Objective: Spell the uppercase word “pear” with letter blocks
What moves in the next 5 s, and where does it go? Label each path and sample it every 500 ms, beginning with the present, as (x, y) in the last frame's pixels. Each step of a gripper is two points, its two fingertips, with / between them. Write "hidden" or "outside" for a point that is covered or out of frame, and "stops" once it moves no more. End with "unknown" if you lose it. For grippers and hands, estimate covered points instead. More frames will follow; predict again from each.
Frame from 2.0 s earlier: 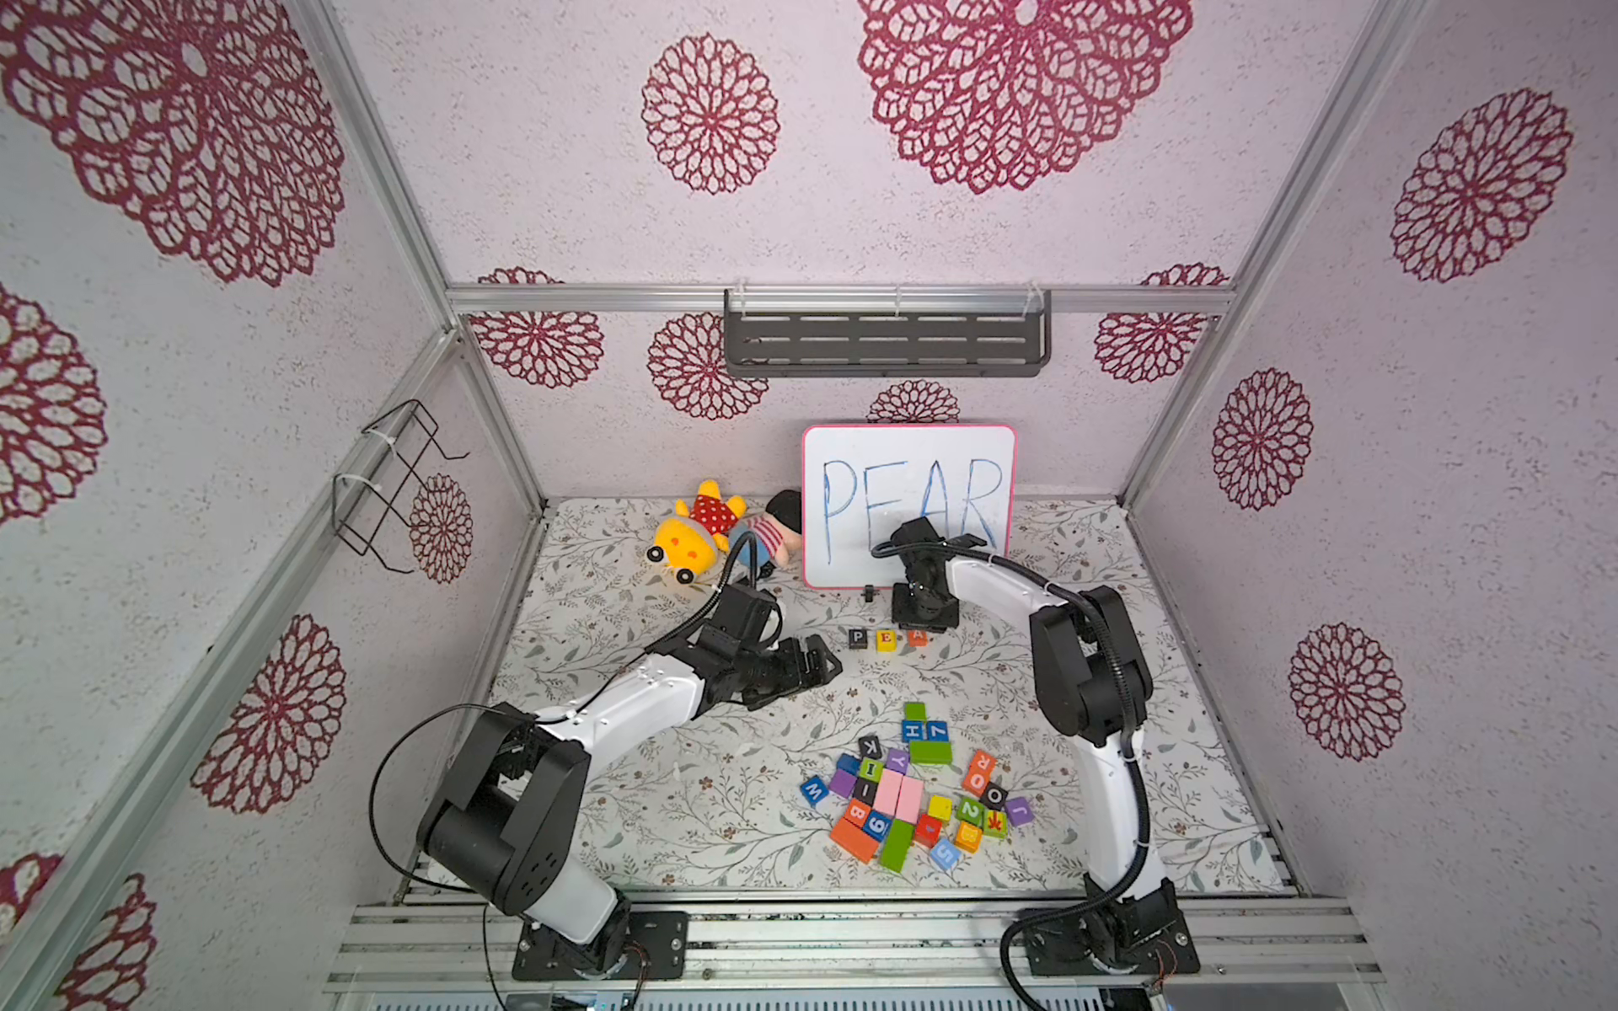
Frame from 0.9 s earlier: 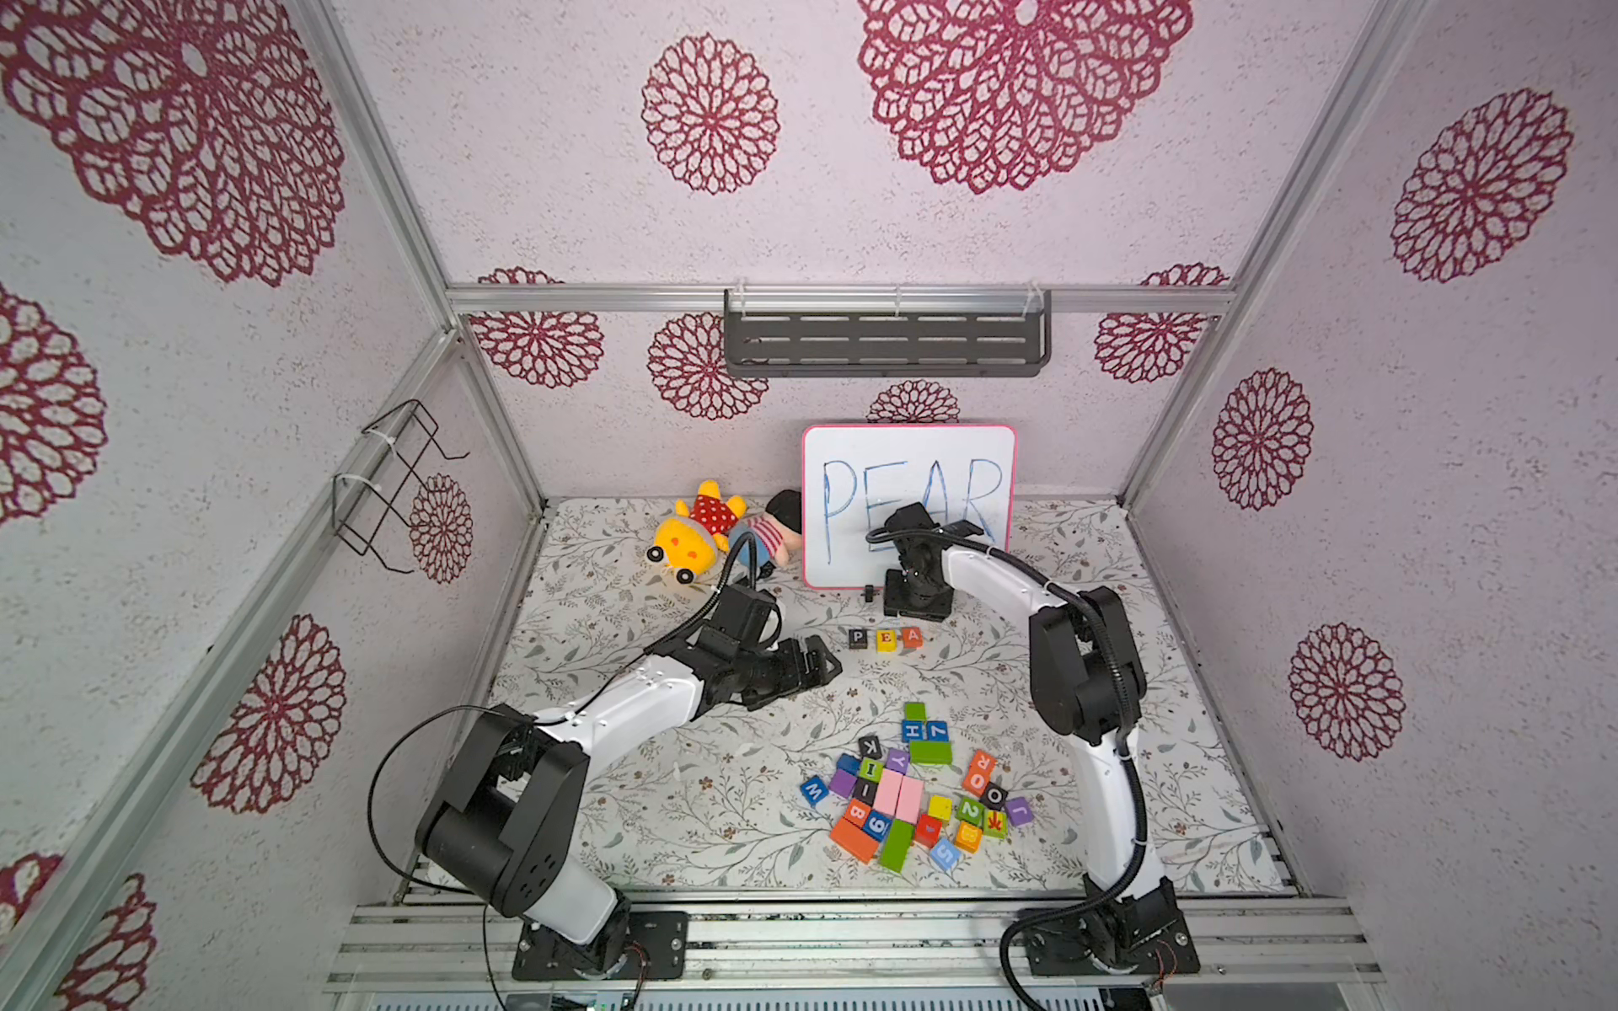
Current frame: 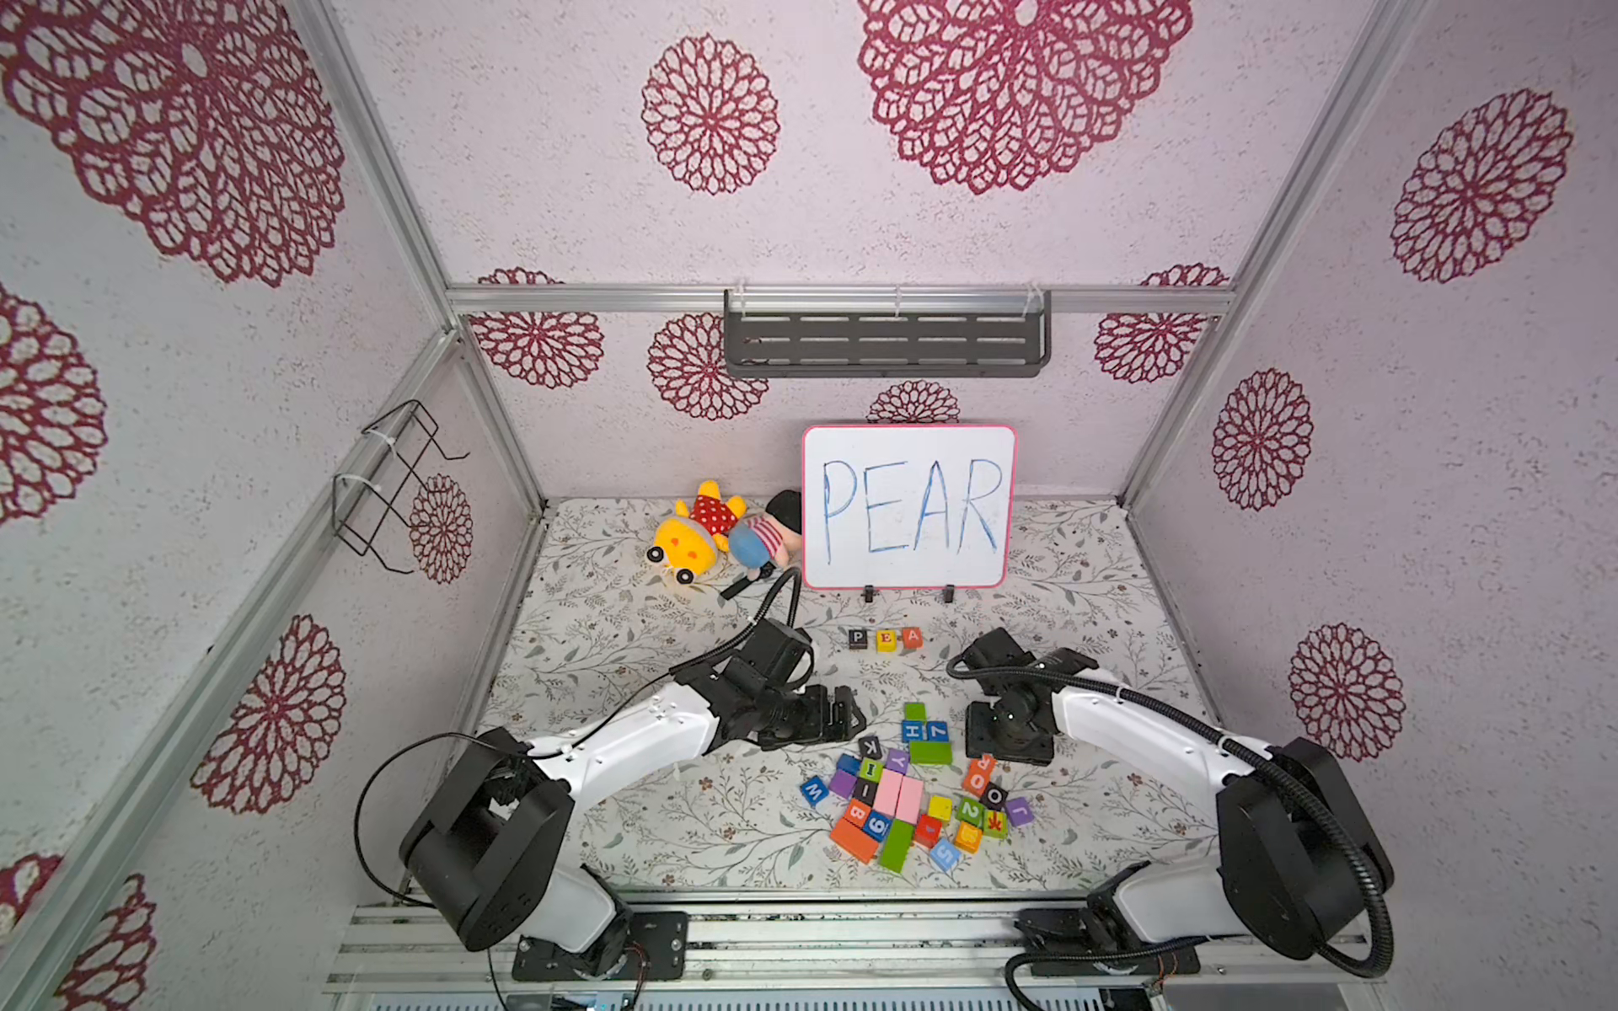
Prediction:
robot's right gripper: (972, 744)/(1013, 749) (964, 753)/(1005, 758) (975, 751)/(1012, 756) (981, 752)/(1014, 760) (979, 745)/(999, 750) (973, 734)/(1003, 742) (944, 724)/(971, 732) (948, 734)/(984, 738) (954, 732)/(991, 732) (976, 727)/(1012, 729) (997, 713)/(1029, 719)

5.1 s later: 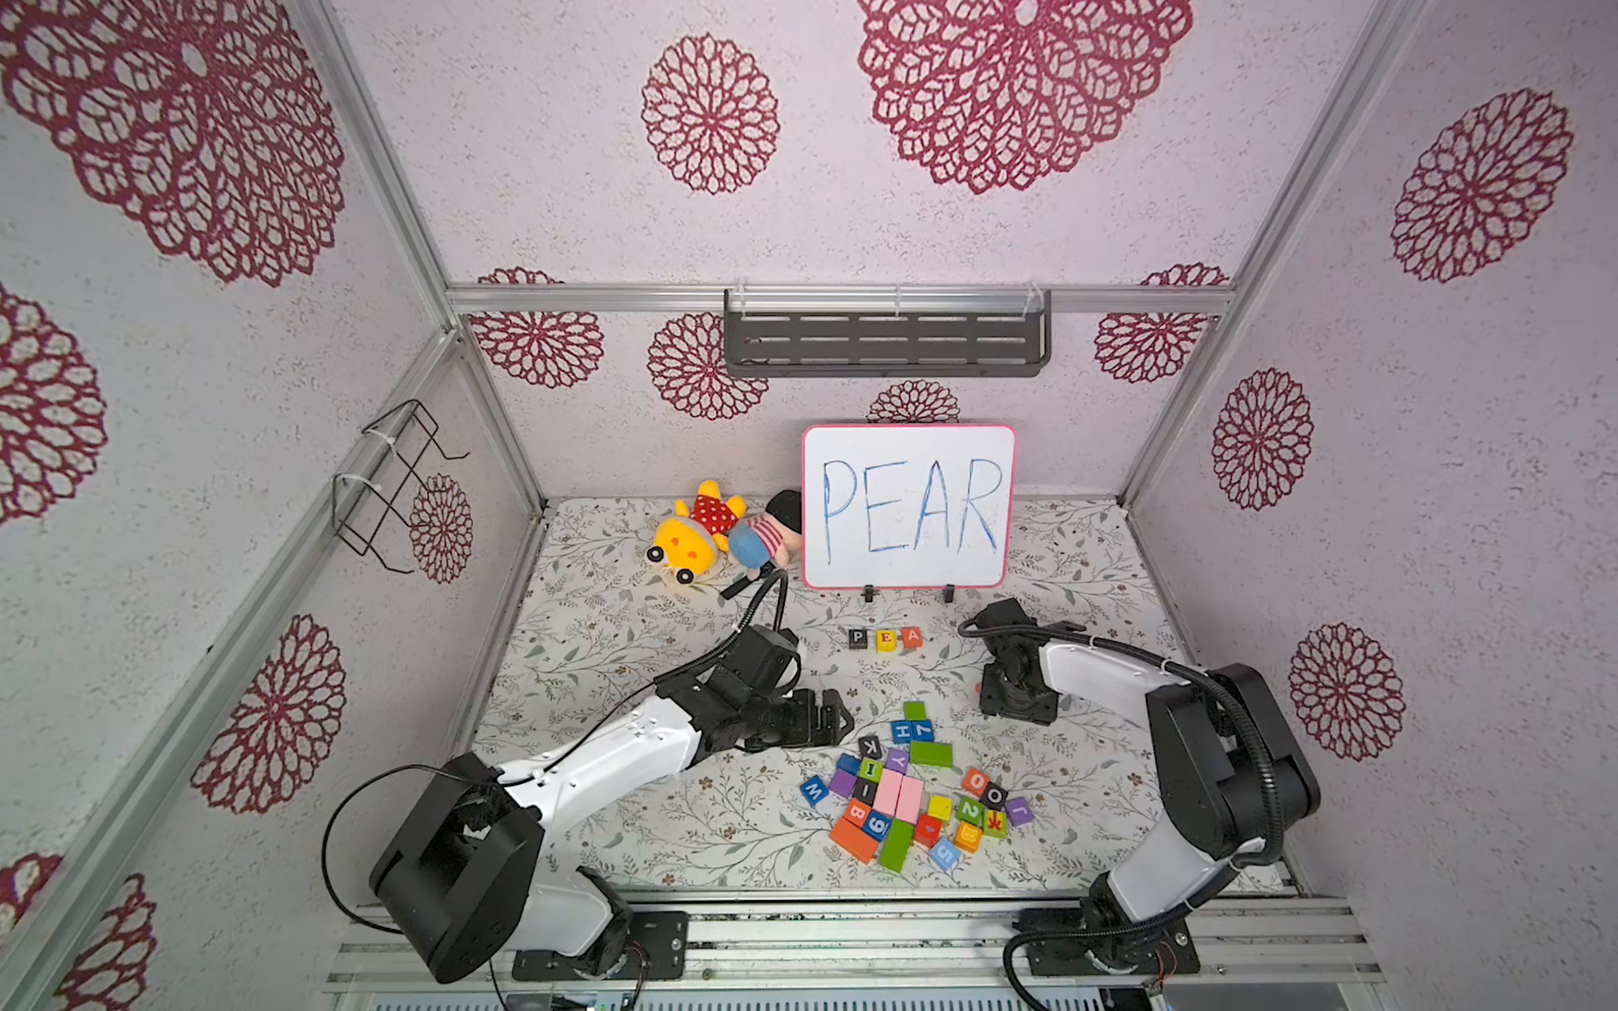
orange letter R block: hidden (983, 687) (984, 691) (986, 693) (986, 687) (971, 662) (952, 635) (944, 631) stops
robot's left gripper: (795, 731)/(852, 725) (801, 718)/(857, 712) (800, 713)/(855, 706) (794, 717)/(848, 709) (792, 713)/(847, 705) (788, 688)/(841, 677) (782, 672)/(834, 657) stops
robot's right gripper: (998, 703)/(1029, 709) (990, 665)/(1024, 688) (979, 671)/(1005, 692) (981, 677)/(1005, 695) (984, 681)/(1004, 696) (969, 659)/(987, 666) (940, 618)/(957, 619) (932, 624)/(949, 625) (926, 627)/(944, 627) (924, 629)/(947, 629) (922, 601)/(959, 601)

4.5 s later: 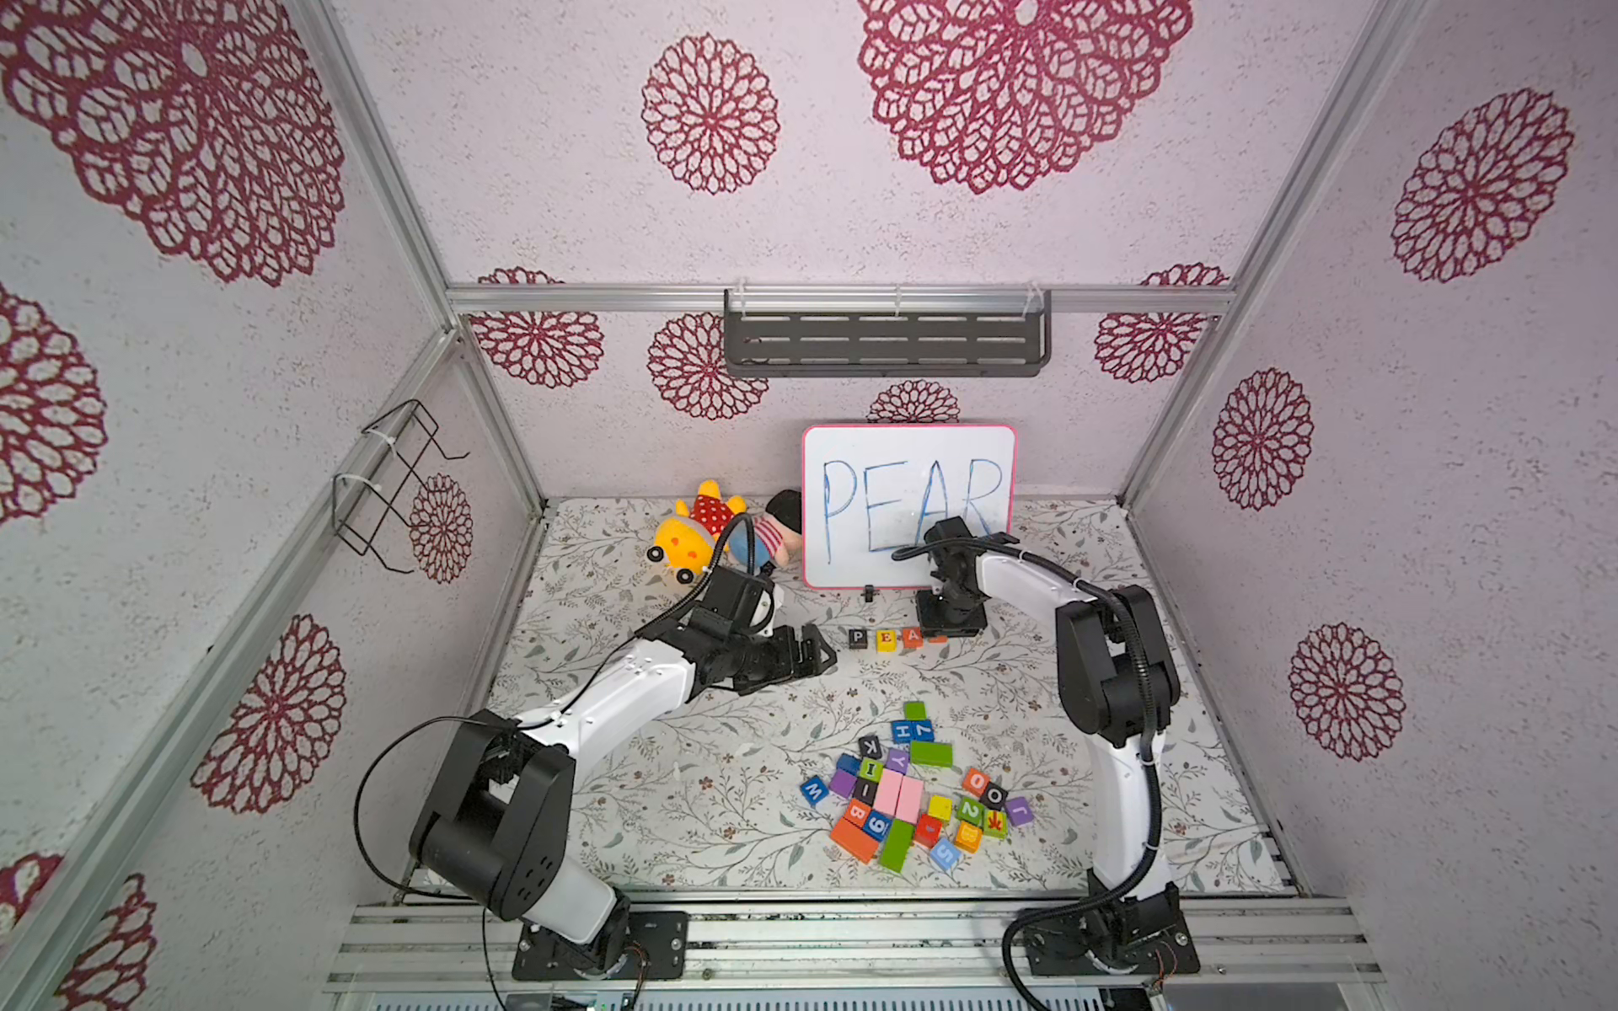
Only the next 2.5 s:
robot's left gripper: (782, 674)/(834, 658) (772, 668)/(825, 653) (596, 670)/(665, 659) (570, 641)/(636, 631) (558, 626)/(621, 612) (558, 629)/(622, 614)
robot's right gripper: (924, 629)/(947, 629) (922, 601)/(959, 601) (1006, 652)/(1051, 648) (1063, 639)/(1114, 646) (1047, 637)/(1111, 646) (1046, 638)/(1109, 646)

